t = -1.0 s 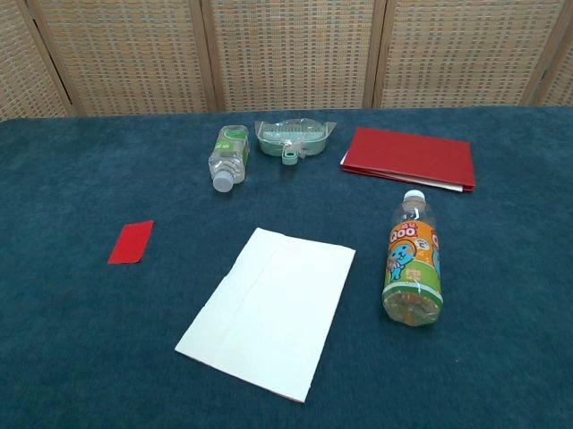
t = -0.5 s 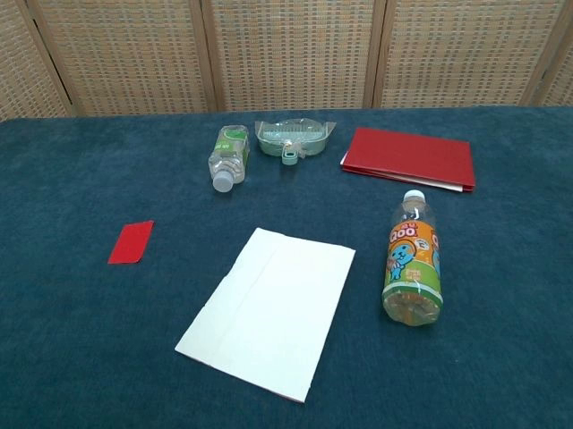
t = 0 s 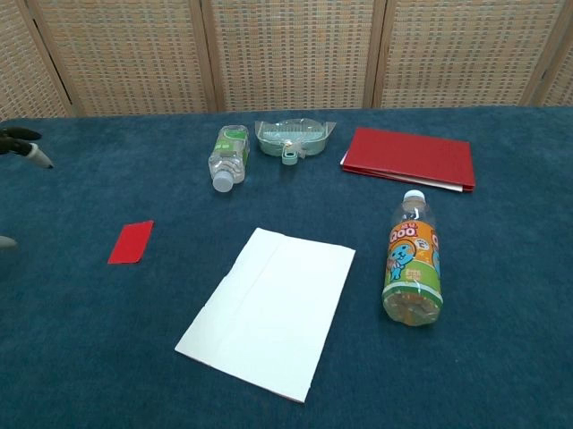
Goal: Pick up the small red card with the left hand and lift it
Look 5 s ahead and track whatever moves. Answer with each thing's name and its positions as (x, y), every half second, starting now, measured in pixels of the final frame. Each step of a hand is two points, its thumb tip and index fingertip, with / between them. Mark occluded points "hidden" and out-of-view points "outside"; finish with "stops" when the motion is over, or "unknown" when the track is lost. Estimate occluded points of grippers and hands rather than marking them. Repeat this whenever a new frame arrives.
left robot hand: (16, 243)/(52, 166) (78, 257)/(100, 206) (106, 254)/(122, 213) (118, 261)/(133, 220) (124, 266)/(136, 227) (122, 248)/(133, 209) (112, 255)/(129, 214) (113, 264)/(122, 235) (111, 261)/(118, 235) (114, 263)/(120, 238) (117, 263)/(123, 240)

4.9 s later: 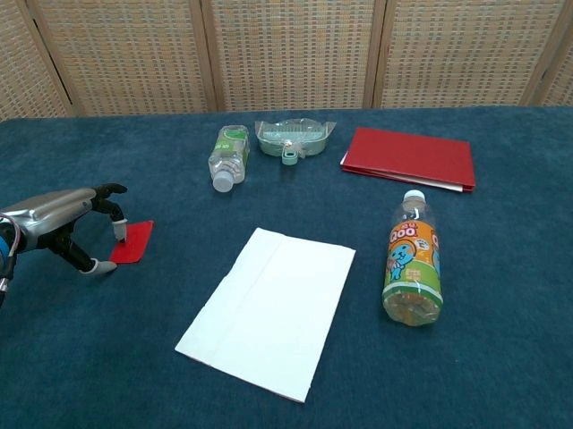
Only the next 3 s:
small red card: (132, 242) (133, 240) (133, 240) (134, 236) (125, 173) (147, 139) (210, 202)
left robot hand: (116, 265)/(123, 240) (120, 254)/(126, 240) (121, 251)/(124, 248) (124, 240)/(126, 236) (120, 158)/(120, 152) (132, 124)/(133, 119) (184, 172)/(190, 164)

